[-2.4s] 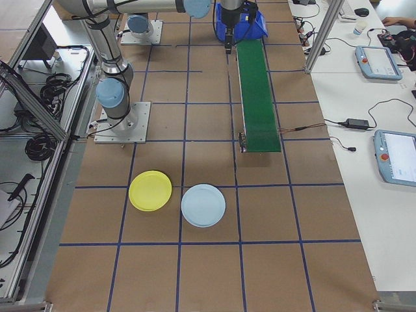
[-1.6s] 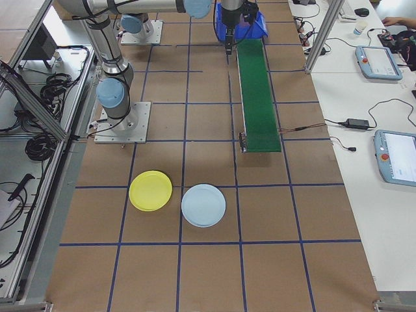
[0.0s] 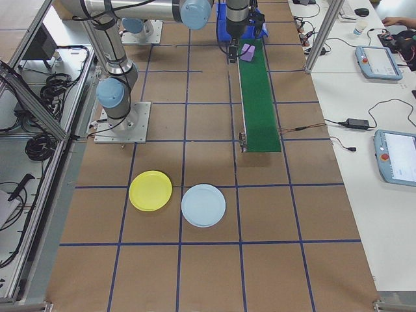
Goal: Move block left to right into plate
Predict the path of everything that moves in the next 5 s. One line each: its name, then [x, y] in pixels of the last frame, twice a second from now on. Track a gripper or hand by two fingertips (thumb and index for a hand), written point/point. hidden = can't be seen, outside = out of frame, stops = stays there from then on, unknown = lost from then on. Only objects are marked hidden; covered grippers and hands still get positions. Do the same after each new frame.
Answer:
purple block: [247, 53] hidden hidden hidden hidden hidden hidden [251, 82] [251, 85] [252, 89] [252, 93]
yellow block: hidden hidden [250, 20] [251, 19] [251, 18] [251, 19] [250, 20] [248, 21] [249, 28] [249, 35] [250, 43]
left gripper: [232, 63]/[232, 58] [245, 87]/[245, 81] [258, 110]/[258, 104] [262, 116]/[262, 110] stops
right gripper: outside outside [251, 20]/[251, 16] [251, 20]/[251, 15] [251, 19]/[251, 14] [251, 20]/[250, 15] [250, 22]/[249, 16] [250, 24]/[247, 17] [246, 23]/[244, 16] [243, 21]/[241, 15] [239, 19]/[239, 14]

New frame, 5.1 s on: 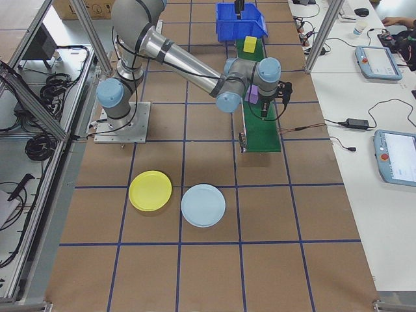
purple block: [252, 94] [253, 99] [253, 104] [254, 110] [256, 115] [245, 135] [231, 161] [223, 180] [214, 200] [210, 211] [210, 211]
yellow block: [250, 44] [250, 48] [251, 51] [251, 55] [252, 58] [252, 61] [253, 65] [254, 70] [254, 74] [255, 79] [255, 84]
left gripper: [264, 118]/[264, 111] [261, 118]/[261, 111] [259, 118]/[259, 111] [258, 119]/[258, 112] [258, 122]/[258, 114] [248, 141]/[248, 132] [236, 166]/[236, 156] [229, 178]/[229, 169] [222, 190]/[223, 182] [225, 181]/[226, 173] [239, 148]/[240, 140]
human hand: [386, 25]/[382, 22] [386, 23]/[381, 20] [386, 20]/[379, 18] [389, 16]/[382, 13] [396, 8]/[390, 5] outside outside outside outside [386, 22]/[382, 19] [390, 19]/[385, 18]

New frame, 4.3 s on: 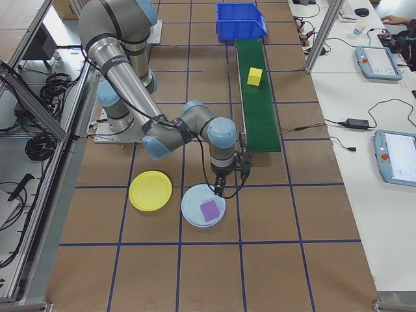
yellow block: [255, 77] [255, 82] [256, 87] [257, 92] [259, 98] [262, 105] [264, 112] [236, 141] [203, 166] [159, 181] [143, 187]
left gripper: [218, 196]/[220, 189] [233, 164]/[234, 156] [247, 131]/[248, 124] [259, 104]/[260, 97] [261, 108]/[261, 100] [263, 111]/[263, 103] [264, 116]/[264, 108] [235, 146]/[236, 137] [203, 170]/[204, 161] [163, 182]/[164, 173] [149, 186]/[151, 179]
human hand: [385, 23]/[381, 19] [388, 21]/[383, 19] [392, 18]/[386, 18] [395, 15]/[388, 17] [395, 14]/[389, 14] [395, 12]/[389, 10] [396, 11]/[390, 7] [390, 19]/[385, 16] [387, 21]/[383, 19] [392, 12]/[387, 11] outside

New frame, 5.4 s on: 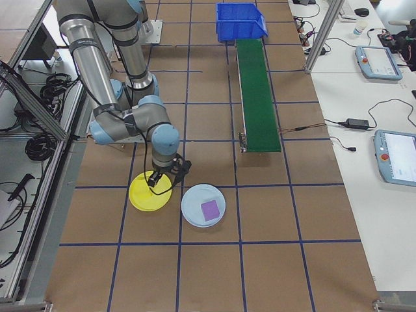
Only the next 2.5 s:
left gripper: [150, 187]/[153, 180] [182, 134]/[183, 128] [213, 82]/[213, 76] [224, 65]/[223, 59] [227, 61]/[226, 56] [229, 58]/[229, 53]
human hand: outside outside [398, 7]/[392, 9] [395, 10]/[389, 12] [391, 14]/[385, 16] [387, 18]/[382, 19]

